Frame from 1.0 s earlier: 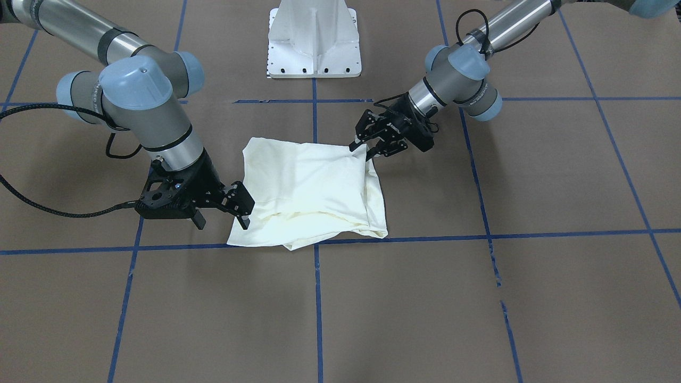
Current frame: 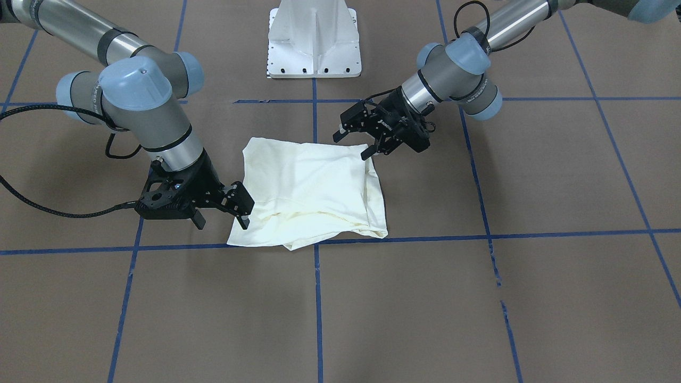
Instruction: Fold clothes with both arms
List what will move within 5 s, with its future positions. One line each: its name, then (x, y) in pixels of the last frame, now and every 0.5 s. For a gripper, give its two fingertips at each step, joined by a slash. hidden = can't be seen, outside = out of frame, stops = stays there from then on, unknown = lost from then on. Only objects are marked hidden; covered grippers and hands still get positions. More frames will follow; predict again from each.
robot's left gripper: (360, 157)/(334, 140) (357, 161)/(332, 146) (361, 163)/(336, 151) (360, 163)/(335, 149) (377, 160)/(347, 146) (445, 143)/(405, 130) (594, 137)/(544, 123) outside/(677, 116) outside/(680, 100) outside/(678, 99) outside/(677, 100)
robot's right gripper: (245, 227)/(205, 227) (245, 226)/(205, 227) (245, 227)/(204, 227) (244, 228)/(203, 227) (207, 232)/(162, 232) (77, 231)/(19, 236) outside outside outside outside outside

